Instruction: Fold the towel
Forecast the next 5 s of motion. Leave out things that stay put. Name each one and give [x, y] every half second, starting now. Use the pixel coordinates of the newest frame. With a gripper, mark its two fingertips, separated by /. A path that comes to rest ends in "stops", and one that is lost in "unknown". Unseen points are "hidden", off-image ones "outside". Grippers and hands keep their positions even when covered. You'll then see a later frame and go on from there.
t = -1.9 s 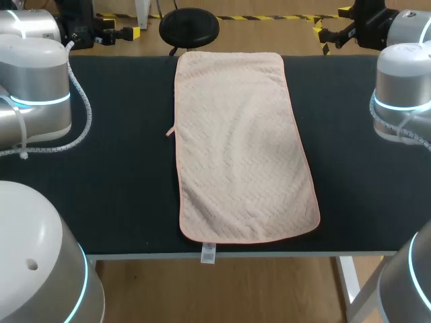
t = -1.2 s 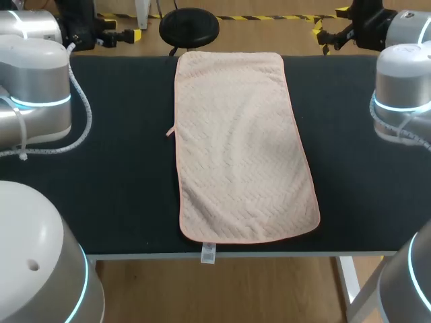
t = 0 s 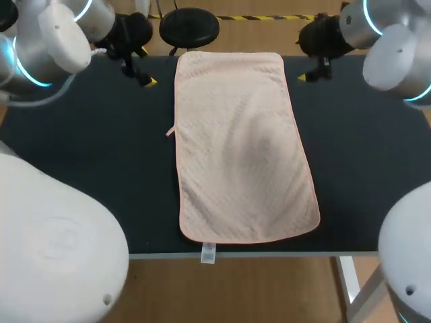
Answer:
pink towel: [240, 149] [240, 149] [240, 149] [240, 149] [240, 149] [240, 149] [240, 149] [240, 149] [240, 149] [239, 143] [237, 98]
robot's left gripper: [147, 57]/[155, 82] [166, 77]/[168, 101] [172, 89]/[177, 112] [178, 100]/[182, 123] [184, 105]/[187, 127] [188, 110]/[191, 130] [190, 112]/[193, 131] [192, 117]/[193, 130] [193, 124]/[193, 124] [189, 111]/[189, 111] [186, 57]/[186, 58]
robot's right gripper: [299, 77]/[296, 47] [288, 99]/[286, 72] [283, 122]/[278, 96] [284, 127]/[279, 102] [286, 128]/[281, 105] [286, 129]/[282, 106] [286, 135]/[281, 113] [287, 136]/[281, 116] [287, 127]/[285, 121] [287, 111]/[287, 110] [289, 58]/[289, 57]

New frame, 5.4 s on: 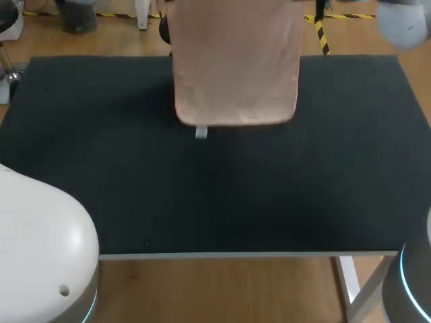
pink towel: [236, 54] [238, 70] [241, 86] [241, 108] [242, 127] stops
robot's left gripper: outside outside [189, 54]/[189, 54] [184, 89]/[184, 89] [191, 102]/[191, 102] [191, 96]/[191, 97] [190, 91]/[189, 95] [184, 68]/[184, 87] [169, 76]/[169, 97] [174, 87]/[170, 108] [175, 84]/[171, 105]
robot's right gripper: outside outside [307, 50]/[307, 49] [314, 87]/[314, 87] [309, 107]/[309, 107] [300, 99]/[300, 99] [298, 94]/[296, 86] [302, 88]/[297, 58] [304, 89]/[300, 58] [308, 92]/[298, 62] [310, 85]/[305, 53]

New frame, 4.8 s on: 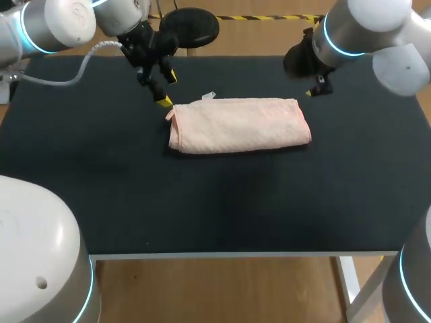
pink towel: [239, 126] [239, 126] [239, 126] [239, 126] [239, 126] [239, 126] [239, 126] [239, 126] [238, 126] [236, 125] [226, 124]
robot's right gripper: [308, 93]/[298, 62] [317, 89]/[321, 58] [322, 88]/[335, 64] [319, 84]/[336, 73] [313, 104]/[329, 107] [306, 120]/[322, 134] [297, 117]/[312, 132] [293, 115]/[307, 130] [283, 117]/[296, 132] [282, 115]/[290, 124] [263, 114]/[264, 115]

